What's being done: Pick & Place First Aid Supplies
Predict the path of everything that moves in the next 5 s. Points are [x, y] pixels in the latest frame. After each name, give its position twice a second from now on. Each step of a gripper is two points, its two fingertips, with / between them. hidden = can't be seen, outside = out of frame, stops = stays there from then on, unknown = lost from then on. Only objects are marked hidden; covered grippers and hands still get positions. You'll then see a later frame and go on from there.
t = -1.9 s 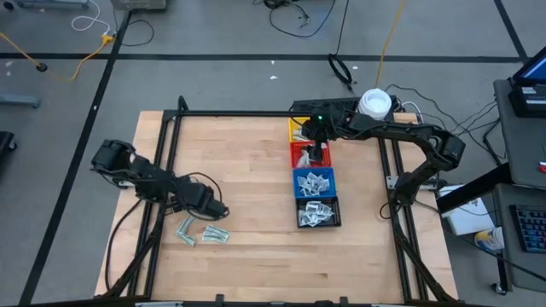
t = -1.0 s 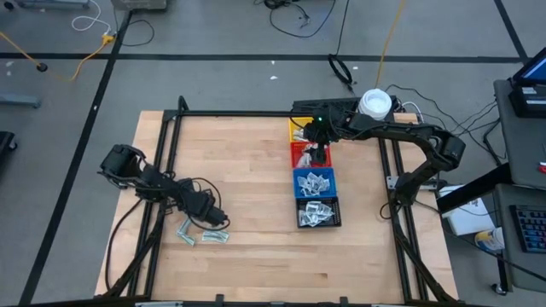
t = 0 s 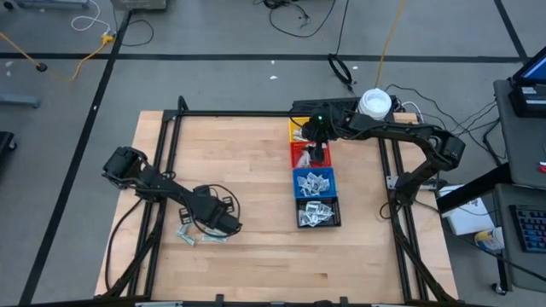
wrapped adhesive bandage: hidden hidden hidden hidden [258, 135] [265, 134] [276, 136] [291, 144] [305, 152] stops
robot's left gripper: [204, 208]/[206, 207] [195, 207]/[203, 204] [202, 203]/[203, 203] [220, 178]/[220, 178] [246, 149]/[246, 149] [263, 136]/[263, 136] [271, 139]/[271, 139] [272, 141]/[272, 142] [262, 152]/[264, 157] [260, 164]/[262, 169] [236, 181]/[241, 185]
robot's right gripper: [301, 149]/[302, 133] [301, 148]/[302, 133] [301, 148]/[302, 133] [299, 147]/[300, 132] [287, 148]/[289, 136] [278, 141]/[280, 129] [276, 131]/[281, 123] [278, 133]/[278, 133] [302, 146]/[302, 146] [306, 151]/[308, 143] [305, 155]/[307, 139]

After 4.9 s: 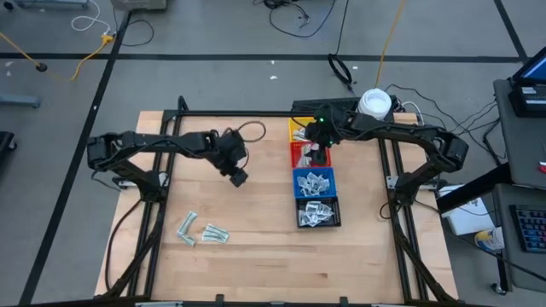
wrapped adhesive bandage: [187, 223] [187, 223] [187, 223] [187, 223] [187, 223] hidden hidden [267, 146] [276, 144] [289, 147] [300, 153]
robot's left gripper: [242, 177]/[246, 181] [220, 198]/[226, 203] [206, 213]/[212, 217] [183, 213]/[191, 217] [184, 215]/[192, 219] [192, 213]/[192, 213] [227, 175]/[227, 175] [259, 145]/[259, 145] [283, 139]/[283, 139] [279, 148]/[280, 150] [247, 177]/[251, 184]
robot's right gripper: [305, 154]/[308, 139] [303, 158]/[305, 142] [302, 162]/[303, 146] [298, 164]/[299, 148] [295, 165]/[296, 149] [293, 163]/[294, 147] [278, 163]/[279, 147] [273, 162]/[276, 147] [274, 155]/[278, 145] [283, 153]/[283, 153] [312, 151]/[312, 151]

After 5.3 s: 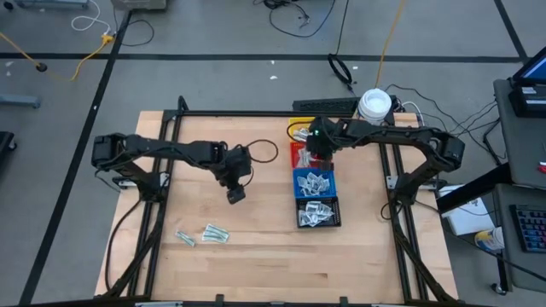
wrapped adhesive bandage: [185, 238] [185, 238] [185, 238] hidden hidden [232, 209] [270, 164] [287, 153] [300, 151] [306, 155] [307, 158]
robot's left gripper: [238, 187]/[242, 195] [219, 205]/[221, 215] [196, 226]/[193, 237] [194, 237]/[189, 248] [193, 245]/[193, 246] [236, 206]/[236, 206] [268, 157]/[268, 157] [286, 146]/[286, 146] [278, 160]/[280, 162] [263, 187]/[265, 190] [241, 204]/[243, 207]
robot's right gripper: [315, 154]/[315, 150] [313, 158]/[314, 144] [311, 160]/[312, 145] [307, 163]/[308, 149] [306, 160]/[308, 146] [303, 164]/[304, 151] [285, 166]/[286, 154] [281, 163]/[281, 156] [292, 160]/[292, 159] [313, 147]/[313, 147] [316, 154]/[316, 144]

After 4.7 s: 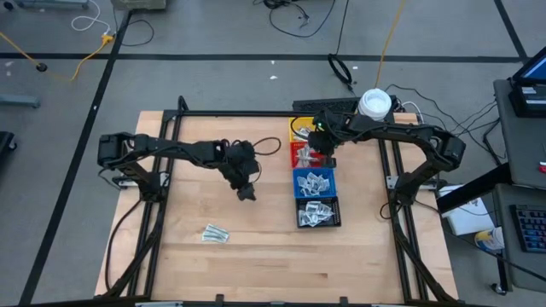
wrapped adhesive bandage: [217, 231] [217, 231] [217, 231] hidden hidden hidden hidden [269, 163] [280, 152] [288, 157] [303, 158]
robot's left gripper: [254, 196]/[256, 199] [233, 212]/[234, 216] [224, 222]/[223, 229] [220, 230]/[218, 237] [220, 231]/[218, 237] [222, 232]/[222, 233] [254, 205]/[254, 205] [271, 158]/[271, 158] [281, 149]/[281, 149] [280, 152]/[281, 152] [261, 169]/[263, 174]
robot's right gripper: [315, 150]/[315, 147] [316, 155]/[316, 143] [315, 155]/[316, 144] [315, 155]/[316, 144] [314, 156]/[316, 145] [314, 156]/[316, 145] [304, 160]/[306, 150] [282, 169]/[282, 158] [274, 159]/[276, 151] [275, 158]/[275, 158] [306, 156]/[306, 156]

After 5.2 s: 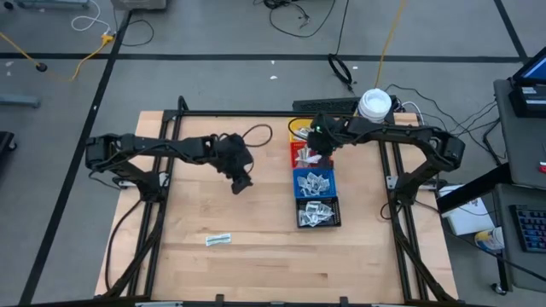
wrapped adhesive bandage: [218, 240] [218, 240] [218, 240] [218, 240] hidden hidden hidden hidden [266, 131] [280, 131] [293, 141]
robot's left gripper: [252, 179]/[253, 184] [240, 200]/[242, 206] [230, 219]/[230, 230] [224, 230]/[224, 242] [221, 232]/[222, 245] [222, 232]/[223, 236] [235, 217]/[235, 217] [252, 160]/[252, 160] [266, 128]/[266, 128] [285, 129]/[285, 129] [281, 141]/[282, 143]
robot's right gripper: [313, 151]/[313, 151] [317, 154]/[318, 144] [316, 155]/[317, 143] [316, 155]/[317, 143] [315, 154]/[316, 143] [312, 151]/[313, 140] [311, 151]/[312, 140] [299, 150]/[302, 141] [276, 143]/[279, 133] [274, 138]/[277, 131] [285, 145]/[285, 145]

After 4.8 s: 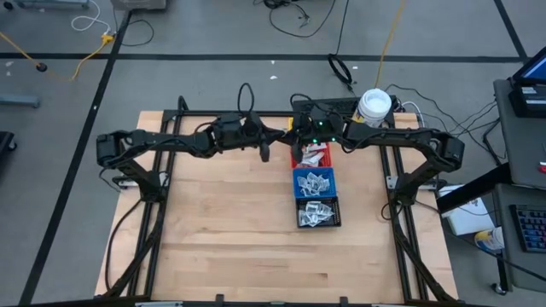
wrapped adhesive bandage: [284, 134] [307, 151] [309, 152] stops
robot's left gripper: [285, 132]/[285, 132] [271, 162]/[272, 169] [259, 174]/[261, 181] [262, 176]/[262, 184] [237, 149]/[239, 158] [218, 149]/[221, 157] [214, 148]/[218, 156] [216, 154]/[218, 165] [217, 152]/[220, 163] [211, 154]/[214, 164] [205, 147]/[209, 156]
robot's right gripper: [277, 138]/[277, 138] [307, 154]/[307, 154] [317, 154]/[319, 147] [300, 159]/[305, 147] [324, 154]/[330, 145] [338, 155]/[342, 147] [339, 154]/[344, 146] [339, 155]/[344, 147] [339, 154]/[345, 145] [347, 150]/[354, 141] [350, 146]/[358, 137]

